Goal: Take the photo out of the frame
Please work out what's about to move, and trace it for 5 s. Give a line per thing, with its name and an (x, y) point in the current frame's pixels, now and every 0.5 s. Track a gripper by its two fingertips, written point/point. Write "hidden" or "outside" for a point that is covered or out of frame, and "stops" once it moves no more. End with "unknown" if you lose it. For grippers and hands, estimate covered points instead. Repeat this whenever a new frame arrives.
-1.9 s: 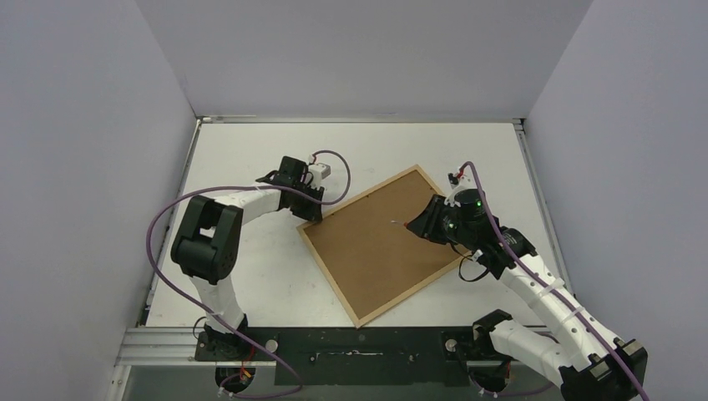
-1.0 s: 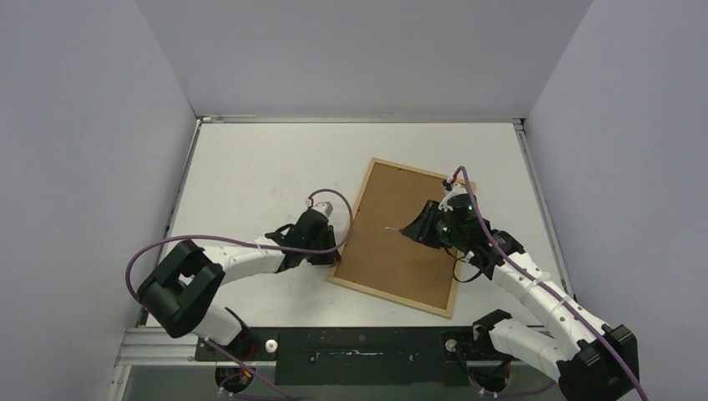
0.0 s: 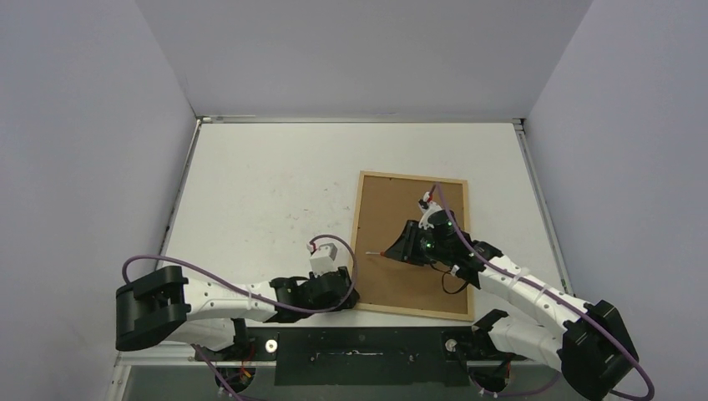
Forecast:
small red-handled screwdriver: (387, 255) (386, 257) (386, 257) (386, 261) (383, 268) stops
robot's right gripper: (386, 254)/(391, 255) (384, 257)/(389, 258) (384, 256)/(390, 257) (385, 261)/(390, 262) (382, 267)/(388, 268) stops

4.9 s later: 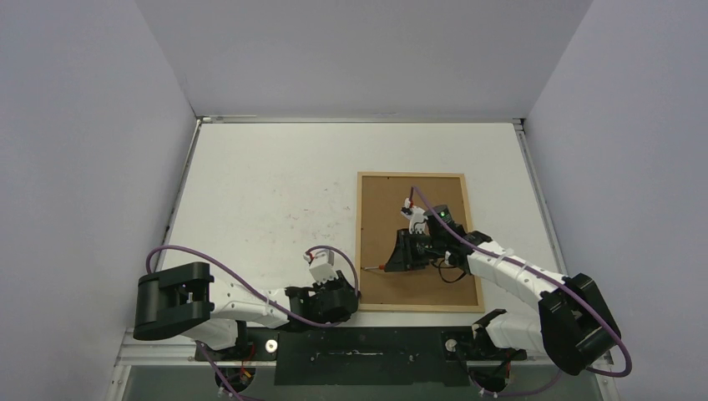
wooden picture frame: (415, 239) (415, 239) (414, 238) (406, 233) (398, 228) (391, 226) (381, 224) stops
small red-handled screwdriver: (385, 268) (384, 267) (383, 266) (377, 262) (370, 261) (361, 261) (357, 260) (391, 239) (400, 234) (409, 232) (412, 235)
robot's left gripper: (350, 298)/(354, 296) (350, 297)/(354, 296) (350, 297)/(354, 296) (350, 297)/(354, 296) (350, 297)/(354, 296) (349, 297)/(353, 296) (348, 298)/(352, 297) (330, 303)/(350, 295) (323, 299)/(347, 289) (332, 300)/(353, 291) (338, 298)/(356, 291)
robot's right gripper: (386, 269)/(391, 268) (385, 269)/(390, 268) (383, 268)/(388, 267) (379, 264)/(384, 263) (370, 261)/(376, 259) (355, 265)/(361, 260) (354, 261)/(360, 256) (389, 238)/(395, 237) (399, 233)/(405, 233) (408, 231)/(414, 232) (410, 234)/(416, 235)

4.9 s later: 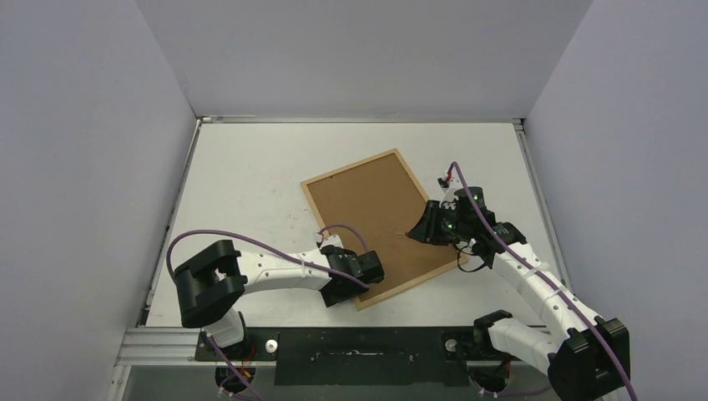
wooden picture frame: (381, 224) (381, 224) (379, 227) (376, 232) (373, 236) (373, 236) (371, 236) (368, 235) (365, 234) stops
small red-handled screwdriver: (412, 235) (412, 235) (402, 242) (385, 253) (363, 263) (350, 268) (348, 268) (341, 267) (335, 268) (331, 270) (328, 273)
robot's left gripper: (336, 298)/(356, 290) (350, 295)/(357, 292) (351, 295)/(354, 294) (333, 300)/(336, 300) (324, 301)/(327, 300) (324, 301)/(327, 300) stops
robot's right gripper: (410, 234)/(416, 235) (410, 235)/(416, 235) (403, 240)/(408, 240) (384, 259)/(388, 258) (362, 265)/(367, 264) (351, 268)/(355, 267) (349, 268)/(352, 267) (341, 266)/(346, 263) (332, 266)/(337, 263) (324, 269)/(330, 265) (321, 272)/(327, 267)

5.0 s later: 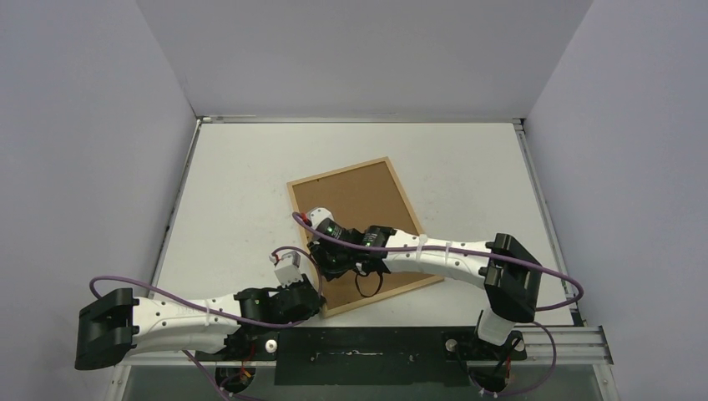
wooden picture frame: (361, 231) (361, 231) (368, 236) stops
small red-handled screwdriver: (327, 274) (340, 245) (352, 238) (364, 231) (353, 231) (347, 229) (343, 228) stops
robot's left gripper: (319, 300)/(322, 299) (319, 300)/(322, 300) (328, 296)/(331, 297) (319, 299)/(322, 299) (319, 299)/(322, 299) (319, 299)/(322, 299) (318, 300)/(321, 300) (317, 300)/(320, 300) (305, 300)/(319, 298) (294, 271)/(311, 264) (305, 269)/(320, 264)
robot's right gripper: (321, 272)/(327, 267) (338, 245)/(345, 242) (386, 236)/(392, 235) (365, 229)/(371, 229) (353, 230)/(358, 230) (348, 227)/(353, 227) (344, 227)/(349, 227) stops

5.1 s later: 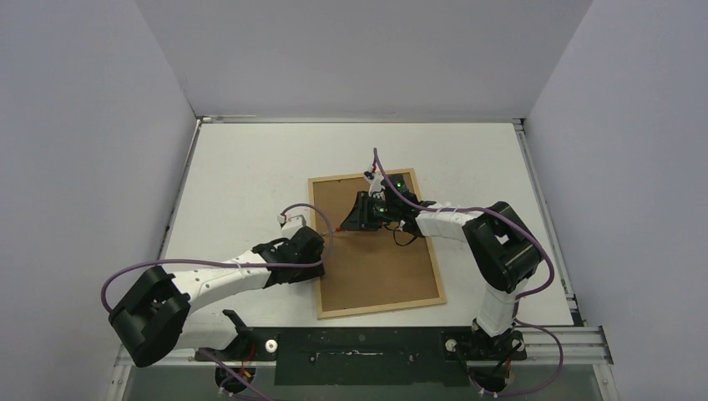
small red-handled screwdriver: (340, 228) (340, 229) (340, 229) (340, 229) (341, 229) (341, 229) (340, 229) (336, 227) (329, 227) (318, 234) (320, 235)
robot's left gripper: (305, 272)/(320, 268) (312, 269)/(319, 267) (314, 269)/(318, 268) (318, 267)/(322, 266) (318, 267)/(322, 266) (318, 268)/(322, 268) (319, 268)/(323, 268) (320, 268)/(324, 268) (319, 268)/(323, 268) (317, 273)/(321, 272) (315, 275)/(319, 275)
robot's right gripper: (342, 227)/(347, 227) (343, 227)/(347, 227) (343, 228)/(348, 228) (342, 227)/(347, 228) (343, 226)/(347, 227) (344, 227)/(348, 227) (343, 227)/(347, 228) (338, 226)/(342, 226) (328, 226)/(333, 224) (316, 238)/(321, 233) (313, 236)/(318, 231)

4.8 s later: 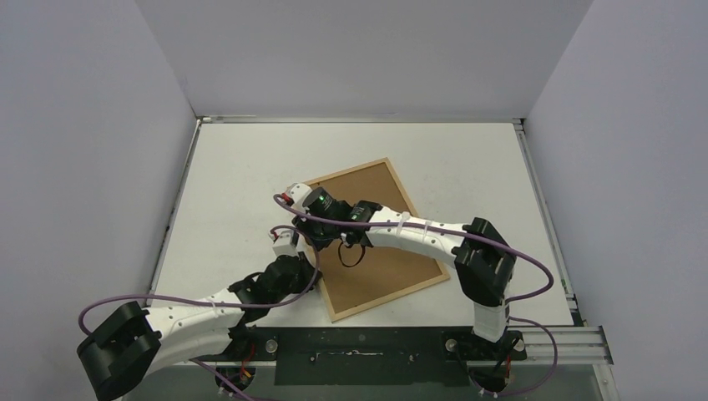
wooden picture frame: (365, 234) (364, 235) (364, 235) (364, 235) (367, 235) (370, 236) (380, 242) stops
small red-handled screwdriver: (311, 239) (337, 226) (336, 228) (338, 229) (344, 224) (343, 223) (348, 229) (347, 231) (346, 231) (344, 232) (337, 230)
robot's right gripper: (309, 241)/(313, 235) (337, 224)/(343, 222) (328, 230)/(332, 228) (339, 226)/(344, 225) (348, 217)/(353, 216) (345, 219)/(350, 218) (350, 227)/(354, 225) (348, 229)/(352, 227) (347, 229)/(352, 228) (345, 231)/(350, 229) (336, 227)/(341, 224)

